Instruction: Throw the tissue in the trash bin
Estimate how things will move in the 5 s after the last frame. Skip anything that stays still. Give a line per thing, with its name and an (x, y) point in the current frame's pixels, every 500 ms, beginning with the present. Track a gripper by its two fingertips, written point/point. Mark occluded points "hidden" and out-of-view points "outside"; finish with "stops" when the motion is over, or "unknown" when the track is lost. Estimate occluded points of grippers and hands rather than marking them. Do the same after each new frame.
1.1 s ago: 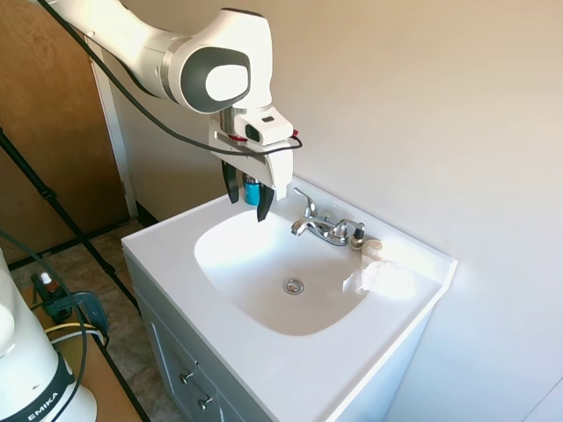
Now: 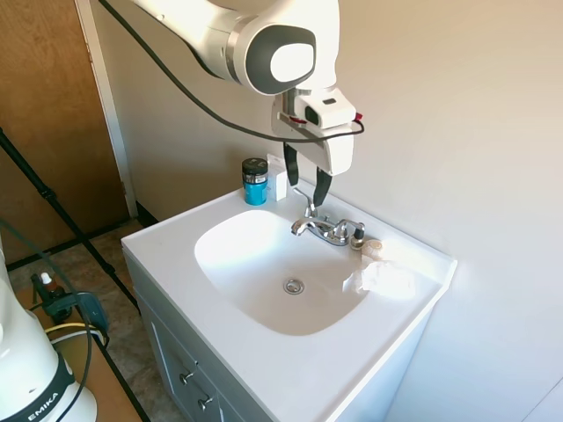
crumpled white tissue: (380, 278) (380, 278) (380, 278) (380, 278) (380, 278) (379, 278) (377, 277) (377, 277) (368, 262) (318, 210) (268, 157)
gripper: (320, 203)/(297, 183) (354, 205)/(334, 184) (390, 237)/(373, 212) (398, 271)/(384, 244) (390, 288)/(377, 262) (387, 291)/(375, 266) (381, 282)/(375, 269) (380, 277)/(379, 273) (391, 266)/(391, 266) (360, 202)/(360, 202) (277, 129)/(277, 129)

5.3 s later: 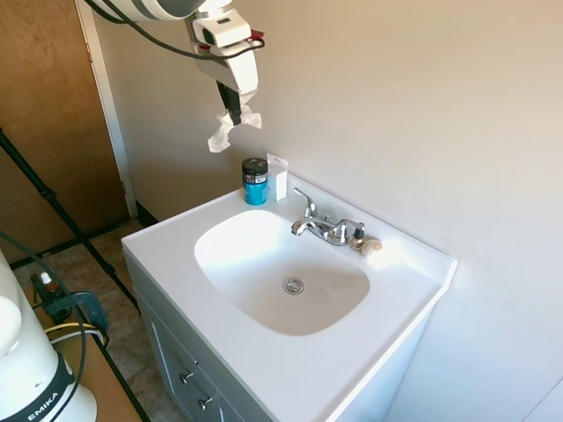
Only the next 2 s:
crumpled white tissue: (235, 122) (210, 140) (186, 158) (163, 176) (168, 187)
gripper: (234, 120)/(234, 120) (189, 140)/(189, 140) (168, 163)/(168, 163) (163, 176)/(163, 176) (167, 180)/(165, 179)

